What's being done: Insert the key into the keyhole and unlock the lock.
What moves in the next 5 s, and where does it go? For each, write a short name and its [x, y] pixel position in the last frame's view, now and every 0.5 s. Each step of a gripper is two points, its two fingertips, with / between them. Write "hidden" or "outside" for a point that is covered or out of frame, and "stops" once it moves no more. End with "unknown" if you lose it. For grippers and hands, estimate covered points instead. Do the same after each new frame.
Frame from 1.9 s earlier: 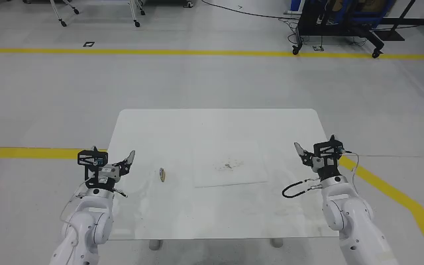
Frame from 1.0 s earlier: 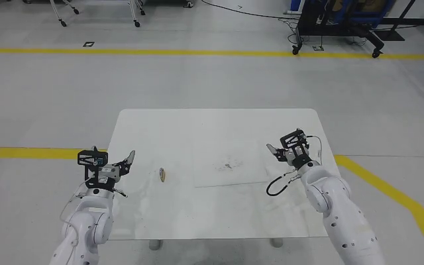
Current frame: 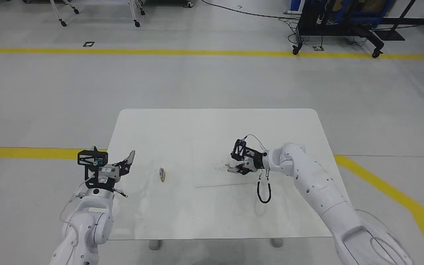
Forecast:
small silver key: [228, 166] [227, 166] [232, 162] [236, 158] [233, 157] [231, 156] [226, 156] [217, 156] [207, 156] stops
robot's left gripper: [95, 148]/[138, 152] [95, 148]/[138, 152] [95, 148]/[138, 152] [95, 148]/[138, 152] [125, 142]/[161, 150] [160, 135]/[185, 143] [188, 151]/[188, 153] [198, 156]/[204, 160] [203, 155]/[207, 157] stops
robot's right gripper: [228, 173]/[233, 155] [223, 166]/[224, 166] [223, 165]/[223, 164] [236, 157]/[236, 156] [233, 157]/[233, 157] [232, 149]/[232, 149] [231, 144]/[231, 144] [214, 149]/[214, 149] [208, 149]/[208, 149] stops

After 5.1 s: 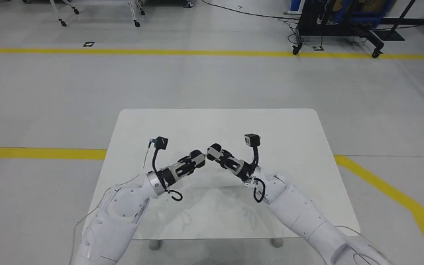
small silver key: [207, 155] [207, 154] [205, 154] [204, 154] [203, 153] [201, 150] [209, 171] [210, 174] [210, 174] [211, 173] [216, 168]
robot's left gripper: [205, 154]/[205, 154] [201, 151]/[204, 151] [202, 152]/[203, 152] [203, 151]/[203, 151] [198, 148]/[198, 148] [198, 149]/[198, 149] [206, 168]/[207, 168] [208, 172]/[208, 172] [208, 173]/[208, 173] [208, 172]/[208, 172] [195, 158]/[196, 158]
robot's right gripper: [208, 149]/[208, 149] [208, 149]/[207, 149] [205, 151]/[205, 150] [204, 152]/[204, 152] [215, 152]/[209, 148] [217, 152]/[210, 147] [226, 168]/[221, 166] [211, 172]/[211, 172] [210, 174]/[210, 174] [210, 175]/[210, 175] [222, 165]/[222, 165]

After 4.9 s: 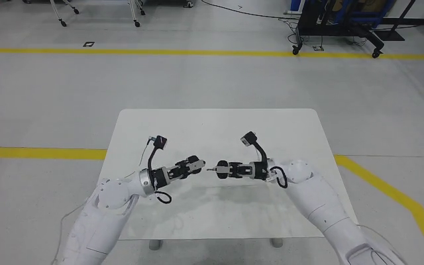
small silver key: [212, 170] [232, 160] [240, 156] [240, 156] [240, 156] [240, 156] [240, 156] [240, 156] [240, 156] [239, 141] [238, 134]
brass padlock: hidden [162, 175] [162, 175] [162, 175] [162, 175] [163, 173] [164, 171] [165, 169] [178, 155] [195, 154] [203, 158]
robot's left gripper: [200, 162]/[203, 162] [190, 157]/[190, 156] [139, 157]/[160, 175] [151, 172]/[173, 185] [155, 168]/[169, 173] [159, 170]/[168, 173] [165, 170]/[165, 170] [165, 165]/[166, 166] [178, 149]/[179, 149] [193, 151]/[193, 152] [198, 153]/[198, 153]
robot's right gripper: [215, 170]/[215, 170] [244, 157]/[244, 157] [244, 157]/[244, 157] [244, 157]/[244, 157] [244, 157]/[244, 157] [244, 157]/[244, 157] [244, 157]/[244, 157] [244, 157]/[244, 157] [244, 157]/[244, 157] [243, 142]/[243, 142] [242, 139]/[241, 139]

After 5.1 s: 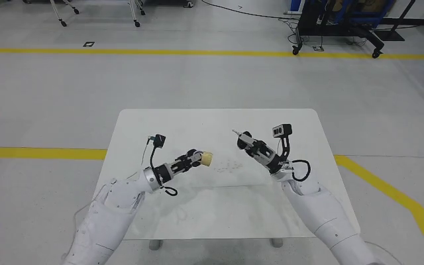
small silver key: [237, 133] [229, 136] [222, 138] [217, 141] [223, 149] [223, 155] [222, 158] stops
brass padlock: [204, 158] [203, 158] [201, 157] [202, 156] [209, 151] [211, 149] [211, 149] [211, 149] [211, 149] [210, 148] [212, 151]
robot's left gripper: [201, 154]/[202, 154] [208, 154]/[208, 154] [204, 150]/[204, 150] [206, 151]/[206, 151] [214, 145]/[214, 145] stops
robot's right gripper: [239, 135]/[239, 135] [218, 137]/[218, 137] [213, 148]/[213, 148] [218, 142]/[218, 142] [229, 151]/[229, 151] [228, 153]/[228, 153] [225, 162]/[225, 162] [226, 164]/[226, 164] [225, 164]/[225, 164] stops

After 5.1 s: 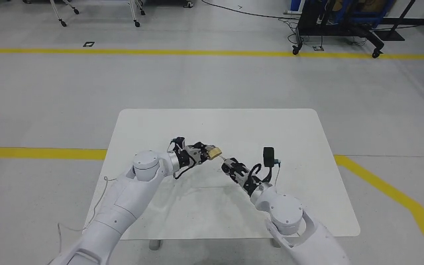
small silver key: [223, 158] [223, 156] [221, 157] [221, 156] [221, 156] [220, 155] [219, 150] [220, 150] [221, 153] stops
robot's right gripper: [225, 160]/[225, 160] [224, 159]/[224, 159] [223, 159]/[223, 160] [223, 157]/[224, 158] [224, 156]/[224, 156] [221, 155]/[221, 156] [218, 145]/[228, 169] [227, 145]/[219, 172] [221, 153]/[220, 156] [224, 151]/[222, 158] [218, 156]/[218, 156]

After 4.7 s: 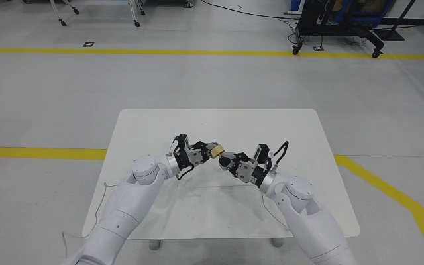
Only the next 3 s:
small silver key: [221, 155] [219, 156] [216, 155] [215, 155] [220, 161] [224, 167] [224, 166]
brass padlock: [216, 150] [216, 150] [214, 147] [213, 145] [218, 152] [221, 159] [221, 158]
robot's left gripper: [219, 145]/[219, 144] [219, 145]/[219, 145] [218, 141]/[218, 141] [214, 136]/[214, 136] [218, 144]/[218, 144] [215, 157]/[222, 150] [204, 143]/[213, 127]
robot's right gripper: [221, 152]/[220, 157] [220, 156]/[219, 156] [223, 153]/[223, 153] [232, 140]/[221, 164] [267, 131]/[250, 159] stops

